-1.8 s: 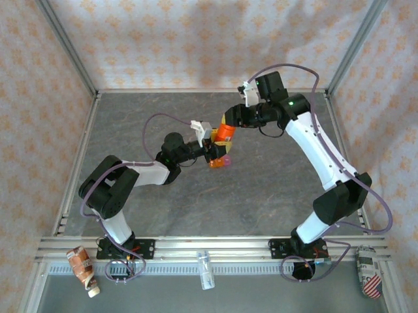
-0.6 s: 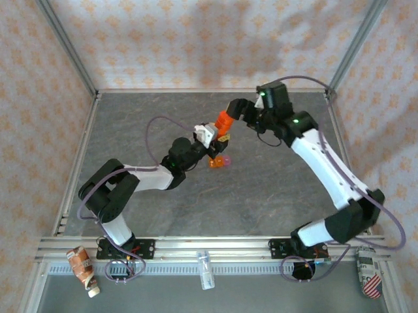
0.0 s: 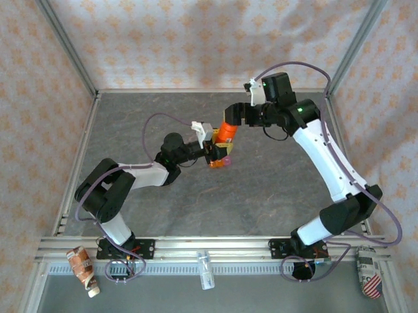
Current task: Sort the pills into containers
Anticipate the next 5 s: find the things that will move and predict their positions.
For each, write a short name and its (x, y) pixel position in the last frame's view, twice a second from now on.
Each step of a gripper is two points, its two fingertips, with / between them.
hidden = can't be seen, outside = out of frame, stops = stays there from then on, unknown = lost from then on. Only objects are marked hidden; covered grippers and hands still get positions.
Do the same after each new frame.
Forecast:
robot's left gripper: (228, 134)/(232, 143) (229, 135)/(233, 144) (226, 135)/(231, 143) (220, 135)/(228, 142) (223, 129)/(231, 137) (227, 132)/(232, 141) (228, 134)/(233, 142) (223, 134)/(230, 142) (215, 134)/(224, 141) (221, 128)/(227, 136) (227, 131)/(231, 140)
robot's right gripper: (226, 117)/(242, 117) (226, 122)/(236, 122) (224, 120)/(233, 122) (224, 119)/(232, 125) (232, 109)/(248, 118) (224, 119)/(241, 119) (226, 124)/(235, 124) (223, 124)/(232, 126) (218, 124)/(230, 130) (232, 103)/(250, 109) (219, 124)/(236, 124)

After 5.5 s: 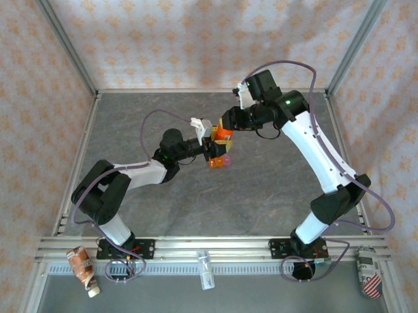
orange pill bottle: (224, 132) (219, 128) (222, 132) (223, 133) (225, 134) (239, 132) (262, 137) (263, 142) stops
robot's left gripper: (227, 132)/(232, 141) (221, 133)/(227, 140) (224, 134)/(229, 142) (225, 135)/(230, 144) (225, 136)/(230, 144) (217, 133)/(228, 151) (198, 127)/(216, 141) (189, 125)/(210, 137) (186, 121)/(208, 133) (186, 118)/(204, 126) (201, 122)/(201, 122)
robot's right gripper: (224, 125)/(233, 125) (220, 132)/(225, 133) (227, 116)/(245, 119) (218, 123)/(232, 124) (220, 125)/(230, 126) (240, 115)/(251, 117) (261, 127)/(272, 129) (261, 135)/(271, 138) (258, 132)/(276, 137) (242, 112)/(258, 116) (225, 146)/(239, 148)

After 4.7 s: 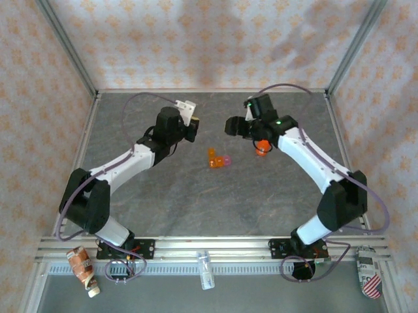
robot's left gripper: (196, 119)/(197, 120) (202, 129)/(202, 129) (206, 141)/(206, 141) (207, 142)/(207, 142) (208, 145)/(208, 145) (210, 147)/(210, 147) (211, 150)/(211, 150) (216, 159)/(216, 159) (217, 165)/(217, 165) stops
robot's right gripper: (229, 128)/(244, 131) (225, 152)/(239, 154) (226, 158)/(240, 160) stops

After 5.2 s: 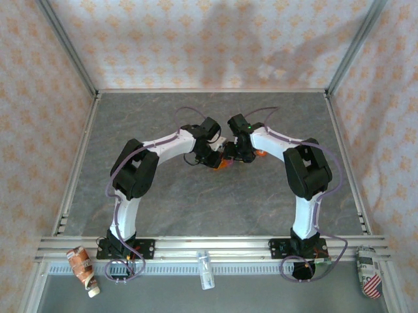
robot's left gripper: (217, 166)/(217, 166) (216, 165)/(216, 165) (216, 165)/(216, 165) (215, 162)/(215, 162) (216, 162)/(216, 162) (213, 146)/(213, 146) (199, 122)/(207, 125) (162, 116)/(188, 122) (123, 136)/(150, 136) (113, 142)/(139, 139) (126, 149)/(149, 148)
robot's right gripper: (228, 159)/(240, 160) (229, 159)/(240, 160) (229, 159)/(241, 160) (229, 158)/(238, 160) (229, 158)/(237, 160) (229, 157)/(237, 159) (226, 135)/(238, 138) (262, 113)/(286, 122) (306, 133)/(328, 148) (310, 143)/(330, 158) (300, 145)/(321, 156)

